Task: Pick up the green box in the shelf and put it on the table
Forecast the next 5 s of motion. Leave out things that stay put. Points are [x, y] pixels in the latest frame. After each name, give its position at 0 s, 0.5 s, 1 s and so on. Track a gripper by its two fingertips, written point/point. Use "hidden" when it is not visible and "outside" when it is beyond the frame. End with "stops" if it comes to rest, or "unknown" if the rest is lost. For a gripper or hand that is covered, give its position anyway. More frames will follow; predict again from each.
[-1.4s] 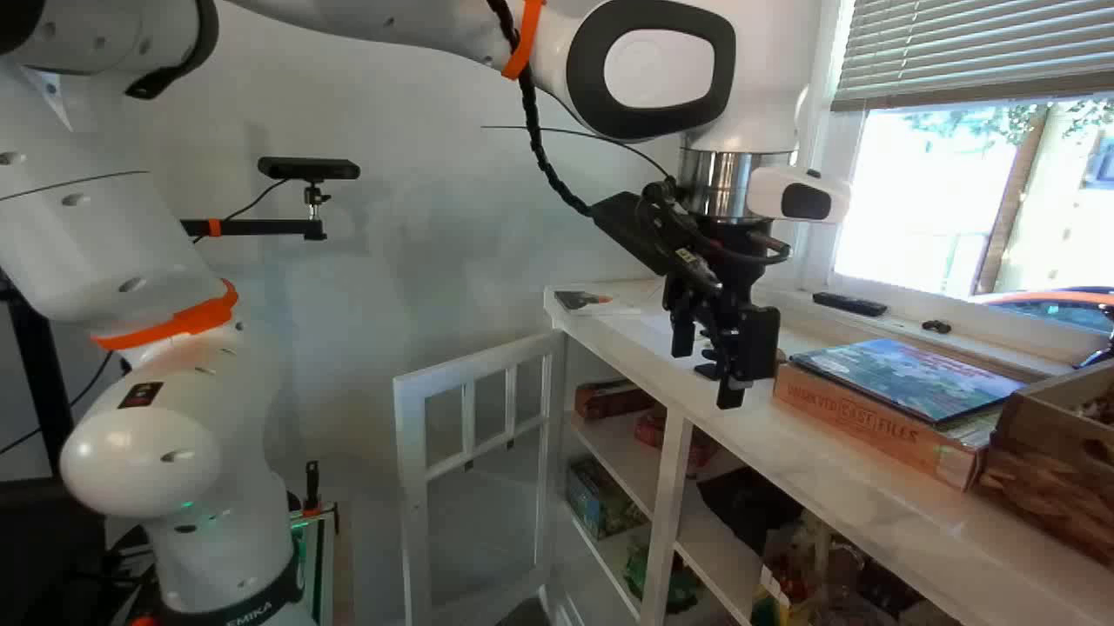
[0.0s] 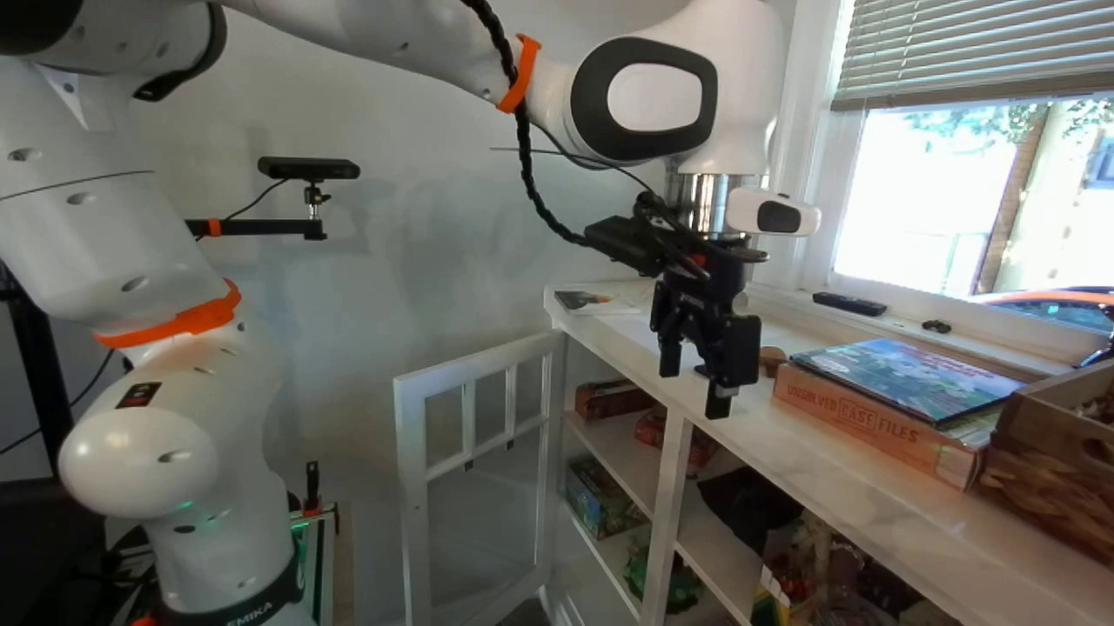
gripper: [717, 418]/[671, 379] [722, 441]/[672, 416] [720, 470]/[671, 440] [720, 470]/[671, 440] [725, 467]/[676, 438] [726, 478]/[676, 451] [728, 515]/[679, 482] [735, 532]/[685, 499] [721, 527]/[674, 496] [724, 527]/[677, 496] [751, 562]/[702, 525]

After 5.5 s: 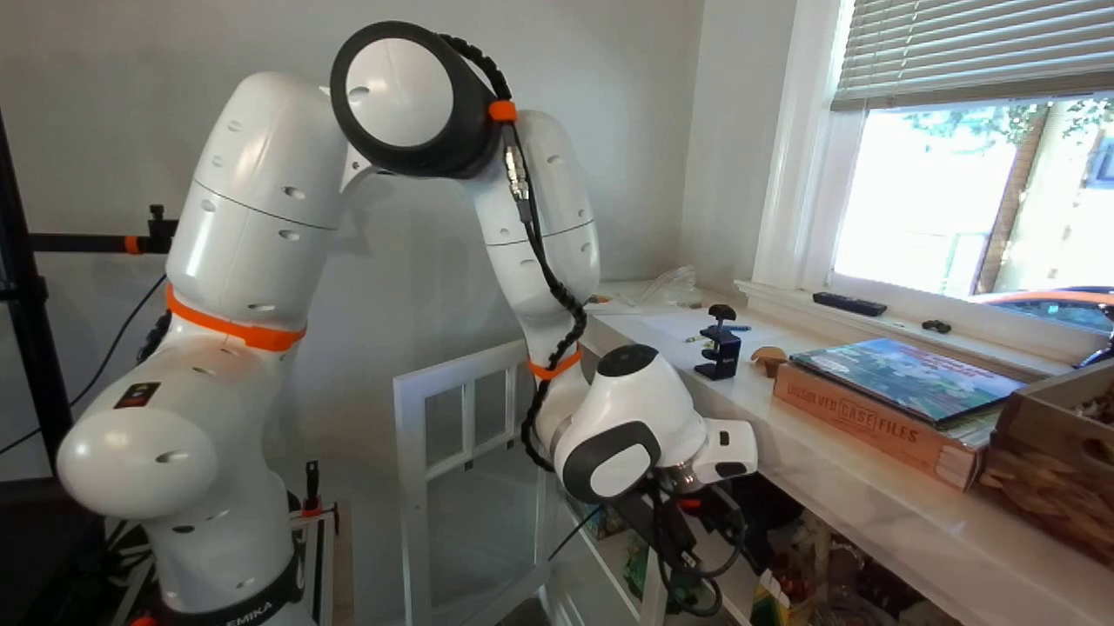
gripper: [758, 566]/[712, 529] [775, 559]/[729, 524] [775, 555]/[730, 521] [781, 554]/[736, 521] [785, 555]/[740, 522] [784, 547]/[744, 519] [771, 537]/[757, 527] [766, 533]/[765, 533] stops

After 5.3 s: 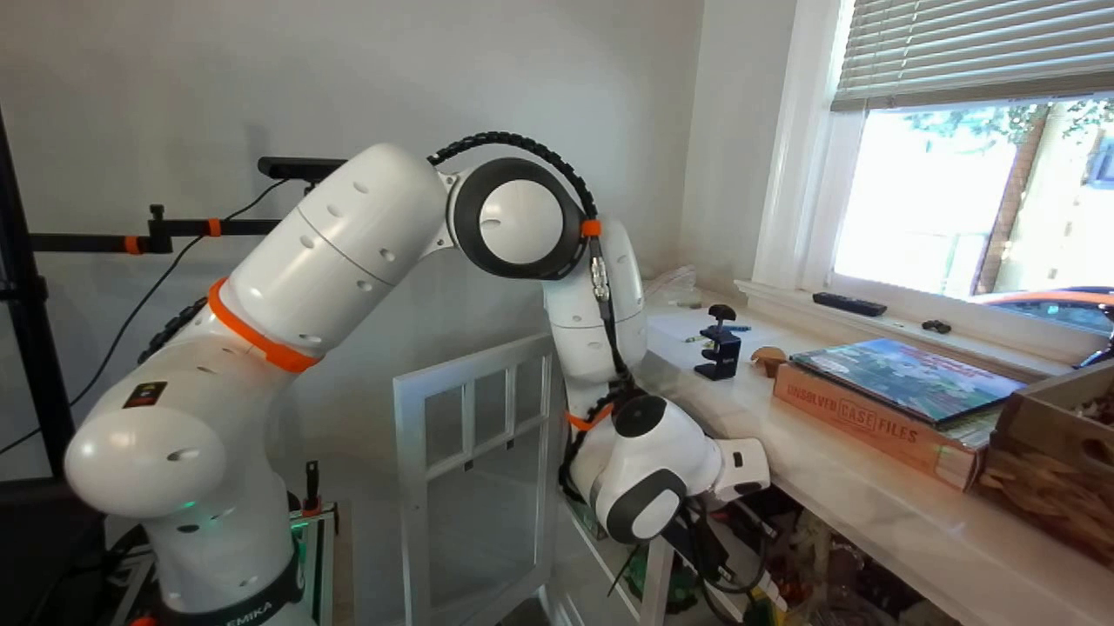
green and yellow crayon box: [778, 602] [765, 601] [754, 598] [747, 596] [741, 593] [730, 590] [710, 588] [702, 571] [702, 553] [709, 537] [718, 522]
gripper: [766, 536]/[766, 535] [765, 537]/[764, 536] [762, 538]/[761, 537] [758, 537]/[758, 537] [757, 536]/[756, 536] [743, 533]/[742, 532] [723, 533]/[722, 532] [713, 521]/[713, 520] [712, 493]/[711, 493] [717, 482]/[717, 482] [723, 465]/[723, 465]

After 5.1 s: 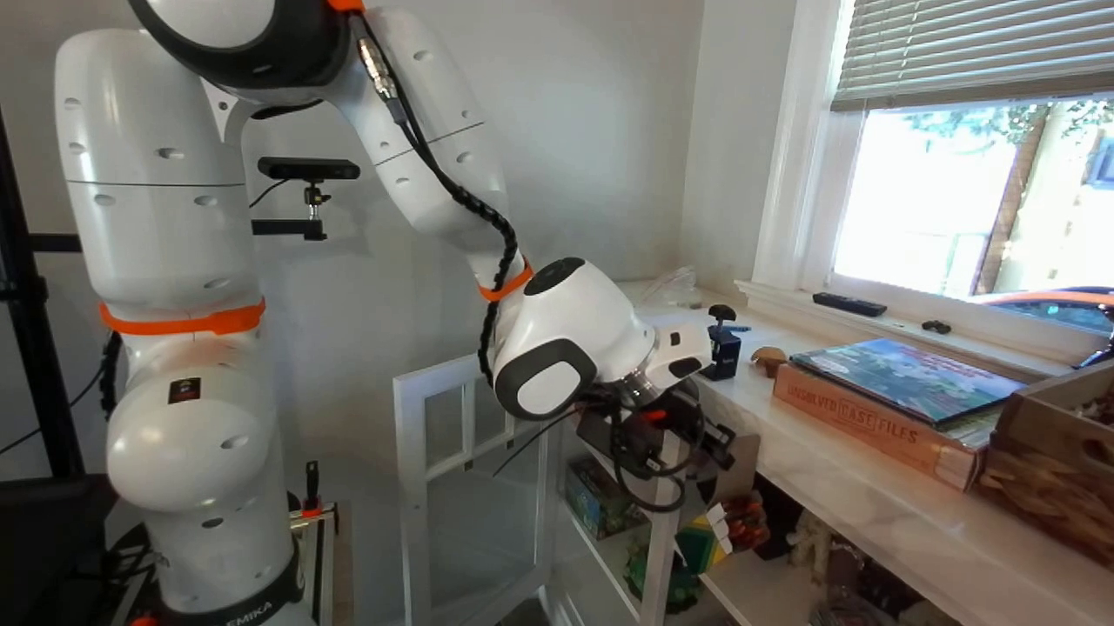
green and yellow crayon box: [721, 518] [725, 521] [729, 523] [735, 520] [744, 497] [754, 473] [782, 443] [810, 412] [839, 400] [872, 406] [899, 398]
gripper: [726, 463]/[725, 462] [726, 455]/[725, 455] [735, 464]/[734, 464] [740, 463]/[739, 463] [747, 445]/[747, 445] [757, 408]/[756, 408] [777, 367]/[776, 368] [809, 328]/[809, 328] [843, 308]/[842, 308] [878, 317]/[877, 317] [911, 302]/[911, 303]

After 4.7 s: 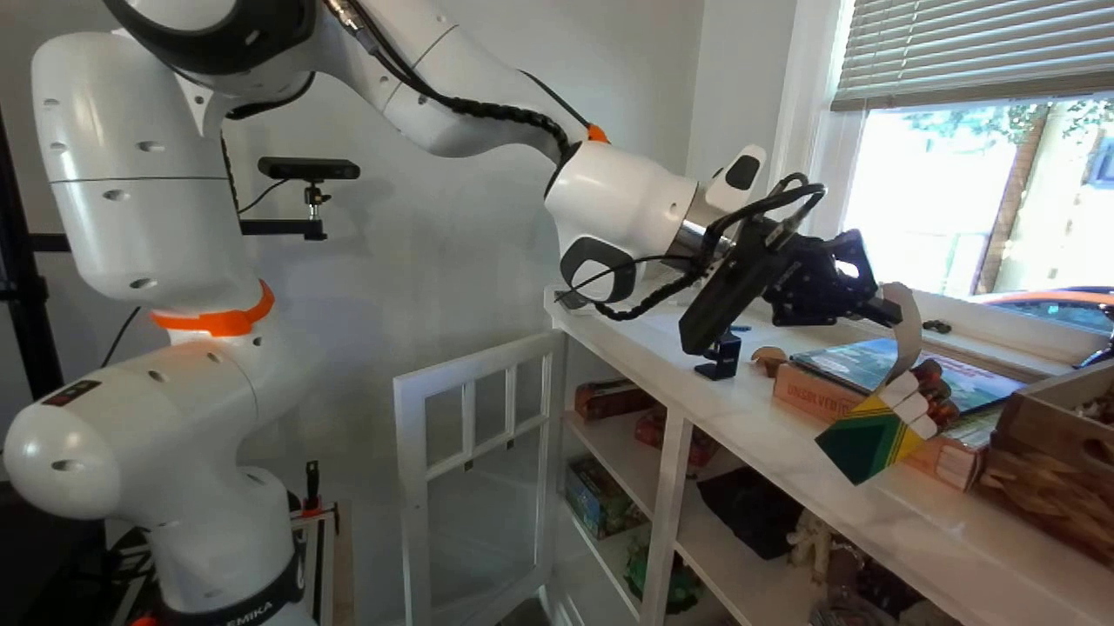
green and yellow crayon box: [888, 409] [909, 388] [930, 370] [945, 362] [951, 338] [962, 337] [976, 351] [971, 352] [966, 351] [958, 352] [949, 355]
gripper: [894, 318]/[893, 319] [923, 289]/[923, 290] [944, 279]/[943, 279] [962, 274]/[962, 275] [964, 249]/[964, 250] [983, 244]/[982, 244] [991, 262]/[990, 263] [970, 268]/[969, 269] [956, 272]/[956, 273] [945, 275]/[943, 276] [946, 260]/[924, 291]

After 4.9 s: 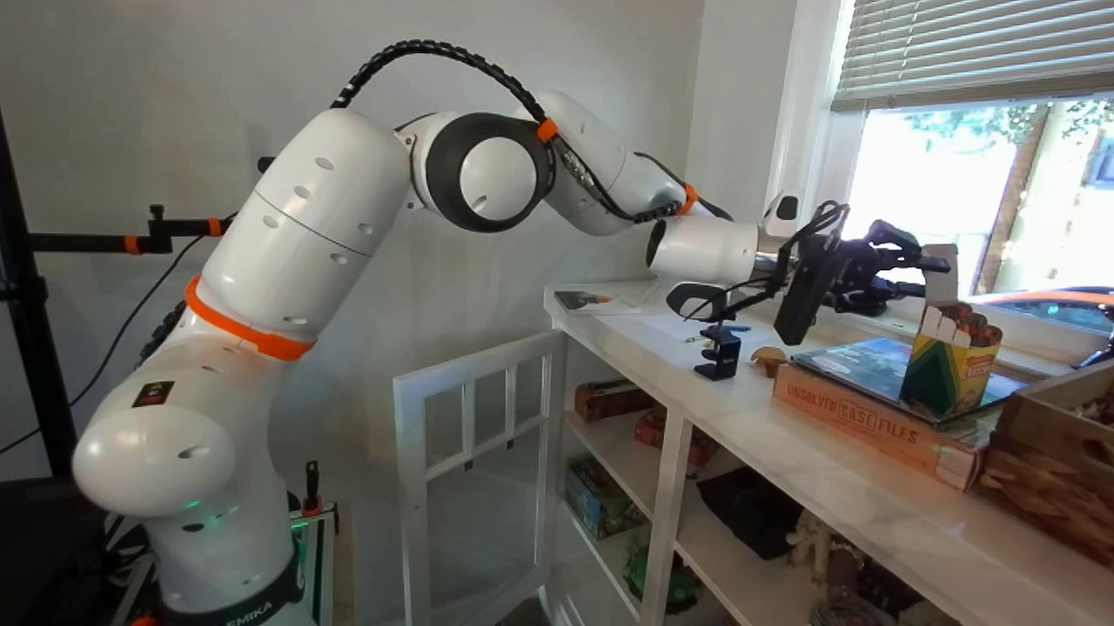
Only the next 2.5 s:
gripper: [945, 265]/[929, 288] [945, 237]/[908, 287] [920, 224]/[875, 265] [858, 249]/[809, 267] [767, 295]/[726, 292] [711, 315]/[676, 302]

